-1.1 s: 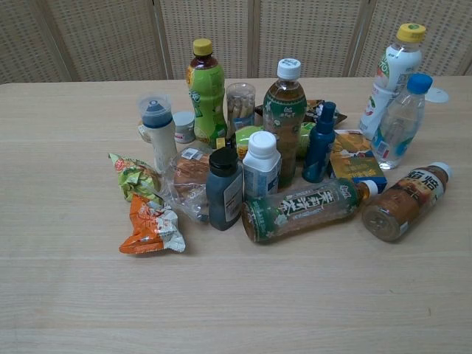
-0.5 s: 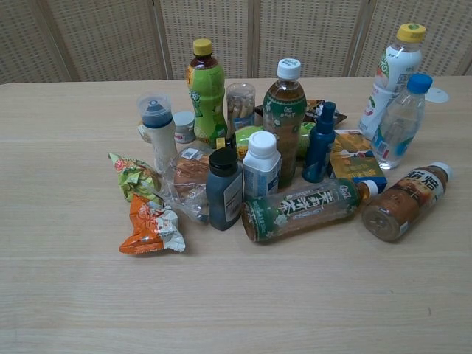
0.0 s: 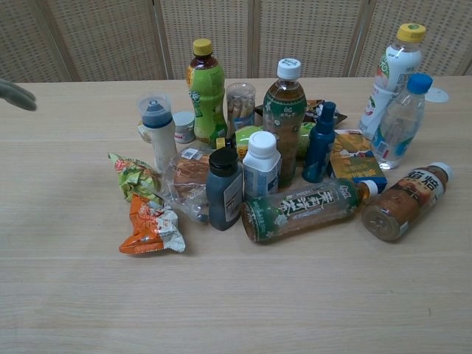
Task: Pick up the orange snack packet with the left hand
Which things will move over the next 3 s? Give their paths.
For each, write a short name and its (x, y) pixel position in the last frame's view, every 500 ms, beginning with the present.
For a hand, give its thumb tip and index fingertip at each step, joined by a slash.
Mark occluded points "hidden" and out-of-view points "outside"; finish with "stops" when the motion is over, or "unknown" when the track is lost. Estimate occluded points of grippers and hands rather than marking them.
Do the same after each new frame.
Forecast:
orange snack packet: (152, 226) (152, 226) (152, 229) (147, 241) (124, 229) (85, 142) hidden
green snack packet: (136, 178) (136, 178) (137, 178) (138, 178) (135, 189) stops
left robot hand: (0, 170)/(35, 108) (54, 243)/(118, 184) (99, 255)/(161, 208) (117, 258)/(148, 224) (112, 227)/(112, 210) (72, 139)/(66, 120) outside

